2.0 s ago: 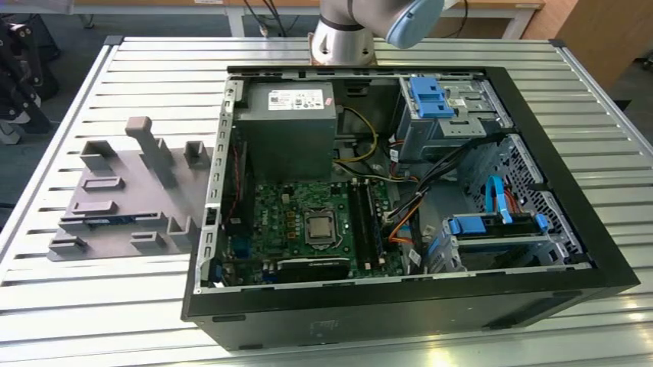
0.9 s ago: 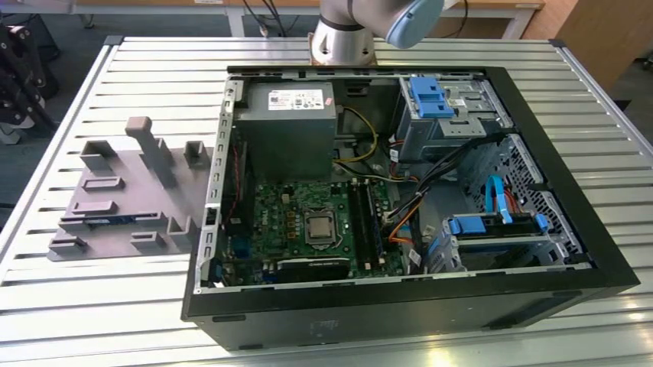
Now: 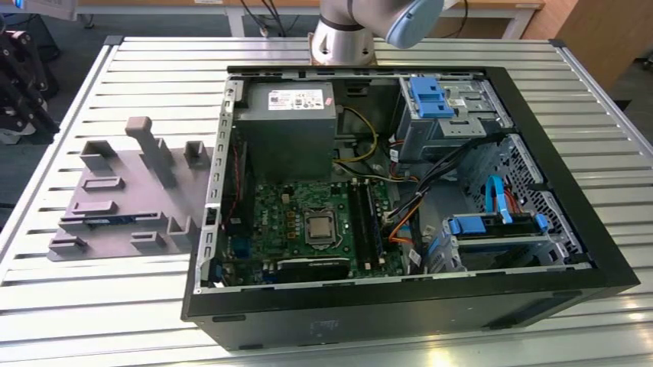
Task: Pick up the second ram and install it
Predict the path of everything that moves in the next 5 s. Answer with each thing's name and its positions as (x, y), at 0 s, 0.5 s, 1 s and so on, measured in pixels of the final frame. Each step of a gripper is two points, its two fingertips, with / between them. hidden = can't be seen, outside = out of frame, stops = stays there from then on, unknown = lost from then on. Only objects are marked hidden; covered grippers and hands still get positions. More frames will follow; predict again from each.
gripper: (55, 140)/(51, 150) (57, 142)/(52, 152) (58, 144)/(54, 153) (59, 145)/(55, 155) (59, 146)/(56, 156) (60, 146)/(56, 156) (60, 148)/(56, 158) (63, 150)/(57, 164) (65, 155)/(59, 169) (67, 159)/(61, 174) (69, 162)/(63, 176)

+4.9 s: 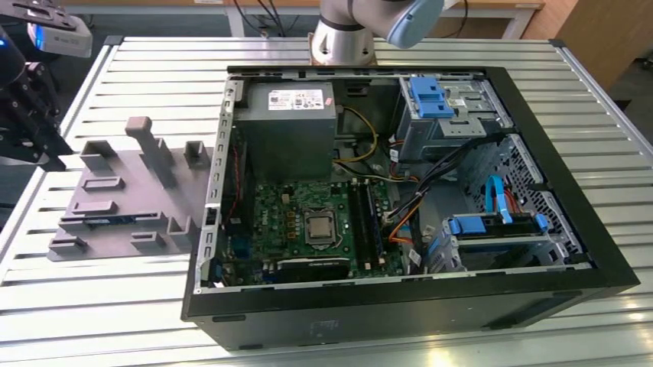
gripper: (68, 161)/(63, 176) (70, 164)/(64, 178) (71, 165)/(65, 179) (71, 165)/(66, 180) (71, 165)/(66, 180) (72, 166)/(66, 180) (74, 169)/(68, 184) (76, 172)/(71, 187) (79, 175)/(73, 189) (81, 177)/(76, 191) (83, 180)/(78, 194)

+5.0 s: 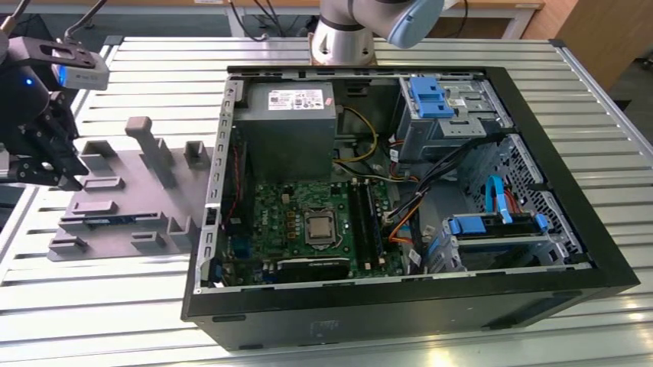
gripper: (83, 180)/(78, 194) (85, 181)/(80, 195) (87, 183)/(82, 198) (89, 185)/(83, 200) (91, 185)/(84, 204) (91, 186)/(85, 205) (92, 188)/(86, 207) (92, 191)/(85, 209) (92, 194)/(86, 212) (95, 197)/(89, 215) (98, 200)/(92, 218)

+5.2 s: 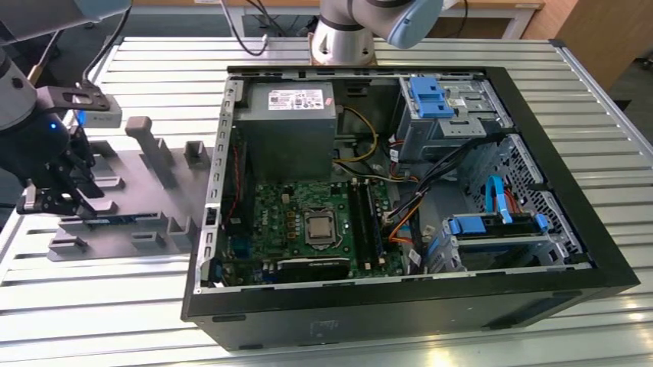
gripper: (99, 201)/(93, 219) (100, 205)/(94, 222) (102, 207)/(96, 225) (105, 209)/(99, 227) (107, 210)/(101, 228) (108, 212)/(102, 229) (109, 213)/(103, 230) stops

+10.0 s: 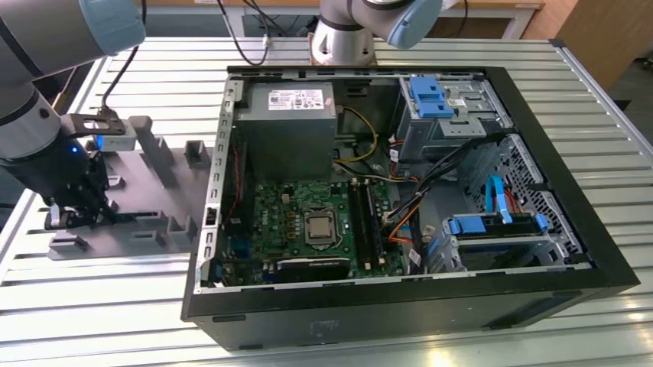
RAM stick: (111, 219) (111, 219) (109, 218) (107, 216) (104, 214) (102, 212) (99, 209) stops
gripper: (112, 223)/(111, 226) (112, 223)/(111, 226) (111, 223)/(110, 225) (110, 221)/(109, 224) (108, 219)/(107, 222) (106, 217)/(105, 220) (103, 214)/(102, 217) stops

